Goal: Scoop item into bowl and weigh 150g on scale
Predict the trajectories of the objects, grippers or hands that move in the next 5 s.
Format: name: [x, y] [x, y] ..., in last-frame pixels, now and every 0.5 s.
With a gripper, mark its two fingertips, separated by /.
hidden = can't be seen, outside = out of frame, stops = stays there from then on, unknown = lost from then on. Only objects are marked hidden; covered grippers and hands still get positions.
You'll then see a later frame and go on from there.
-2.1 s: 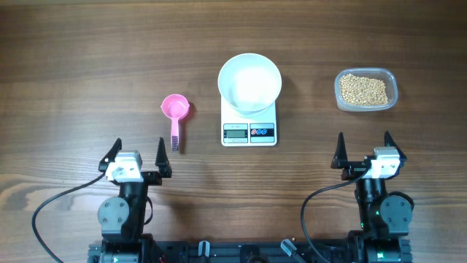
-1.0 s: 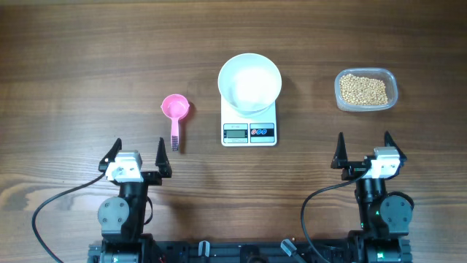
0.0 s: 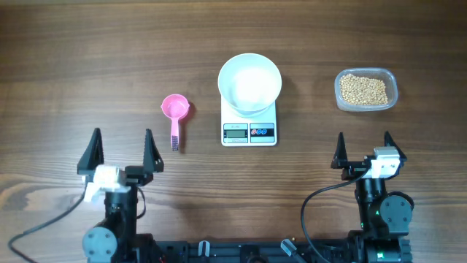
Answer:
pink measuring scoop: [175, 114] [175, 114] [175, 114] [175, 114] [175, 114] [175, 114] [175, 114] [176, 114] [176, 114] [176, 107] [175, 90]
robot's left gripper: [99, 128]/[147, 130] [113, 117]/[161, 129] [139, 109]/[177, 105] [127, 118]/[158, 100] [146, 139]/[173, 122] [171, 143]/[193, 132] [178, 139]/[186, 135] [177, 131]/[188, 126] [179, 127]/[187, 123] [182, 129]/[191, 124] [189, 126]/[189, 126]

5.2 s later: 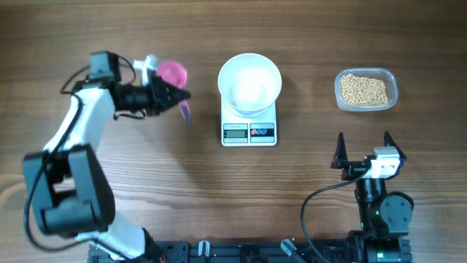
pink measuring scoop: [174, 83] [161, 38] [175, 10] [198, 5] [215, 7] [219, 10] [224, 13] [226, 15] [227, 16] [228, 17] hidden
robot's left gripper: [190, 95]/[190, 95] [180, 47]/[180, 47] [203, 11]/[203, 11] [221, 1]/[221, 1] [251, 19]/[251, 19] [252, 20]/[252, 20] [251, 22]/[251, 22] [255, 24]/[255, 24] [254, 22]/[254, 22] [252, 29]/[258, 16] [238, 61]/[255, 54]
robot's right gripper: [342, 134]/[384, 133] [328, 137]/[368, 125] [379, 91]/[421, 87] [279, 26]/[271, 40] [254, 35]/[248, 48] [253, 37]/[251, 43] [254, 36]/[251, 42] [254, 36]/[252, 42] [253, 38]/[252, 40] [253, 40]/[253, 40] [340, 3]/[340, 4]

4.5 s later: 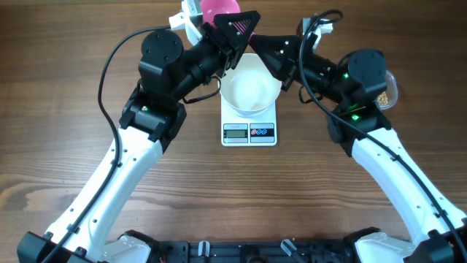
pink measuring scoop: [228, 17] hidden [416, 61] [419, 47] [413, 40] [407, 34] stops
robot's left gripper: [252, 29]/[258, 16] [238, 61]/[255, 54] [199, 101]/[230, 104] [223, 140]/[223, 140] [241, 143]/[241, 143] [256, 126]/[257, 126] [255, 130]/[255, 130] stops
robot's right gripper: [253, 40]/[253, 40] [340, 3]/[340, 4] [396, 80]/[396, 80] [417, 50]/[418, 50] [410, 53]/[410, 53] [403, 47]/[404, 47] stops

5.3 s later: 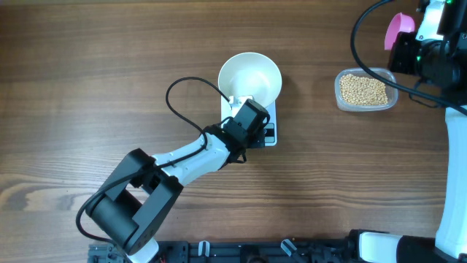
pink measuring scoop: [407, 35] [392, 40] [379, 35] [377, 51] [379, 33] [381, 14] [384, 2] [382, 2] [380, 4] [377, 14] [373, 26]
robot's left gripper: [253, 132]/[253, 132] [210, 116]/[224, 116] [89, 158]/[130, 134] [85, 160]/[127, 136] [85, 160]/[127, 136] [85, 160]/[127, 136] [85, 160]/[127, 136] [97, 135]/[135, 110] [132, 96]/[162, 77] [211, 126]/[241, 117] [233, 125]/[236, 124]
robot's right gripper: [403, 47]/[403, 48] [392, 52]/[392, 52] [383, 47]/[383, 47] [379, 62]/[380, 63] [393, 62]/[393, 62] [390, 29]/[390, 29] [392, 6]/[392, 6] [389, 12]/[390, 13] [385, 13]/[386, 13] [380, 31]/[380, 31] [378, 38]/[378, 38]

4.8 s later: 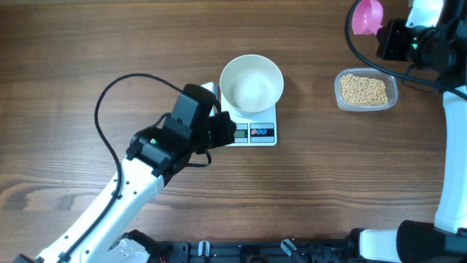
pink measuring scoop: [374, 21] [372, 31] [372, 31] [373, 29] [373, 27] [374, 26] [374, 26] [374, 26] [376, 26] [373, 27] [366, 34]
robot's left gripper: [233, 126]/[234, 126] [242, 128]/[242, 128] [251, 129]/[251, 129] [254, 127]/[254, 127] [255, 129]/[255, 129] [255, 128]/[255, 128] [254, 129]/[254, 129] [254, 131]/[254, 131] [254, 132]/[254, 132] [252, 116]/[252, 116] [151, 123]/[194, 115]
robot's right gripper: [379, 33]/[380, 33] [377, 42]/[378, 42] [377, 42]/[378, 42] [378, 39]/[378, 39] [378, 38]/[379, 38] [378, 38]/[379, 38] [378, 38]/[379, 38] [379, 38]/[380, 38] [380, 38]/[380, 38] [380, 38]/[380, 38] [370, 47]/[370, 47]

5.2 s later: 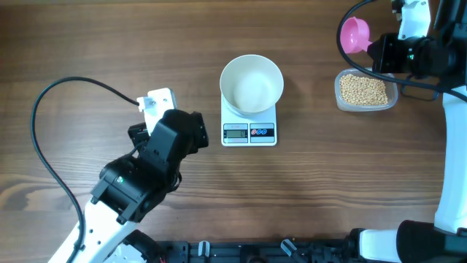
pink measuring scoop: [363, 39] [363, 40] [363, 45] [366, 51] [367, 56] [371, 40] [372, 33] stops
robot's left gripper: [152, 123]/[195, 115] [154, 123]/[196, 116] [154, 123]/[196, 116] [154, 123]/[196, 116] [154, 123]/[196, 116] [154, 123]/[196, 116] [160, 119]/[202, 112] [138, 119]/[177, 118] [180, 122]/[214, 125] [191, 125]/[229, 129] [201, 116]/[237, 122]
robot's right gripper: [370, 49]/[370, 49] [370, 50]/[371, 50] [370, 55]/[370, 55] [373, 56]/[374, 56] [372, 64]/[373, 64] [374, 53]/[375, 53] [377, 42]/[377, 42] stops

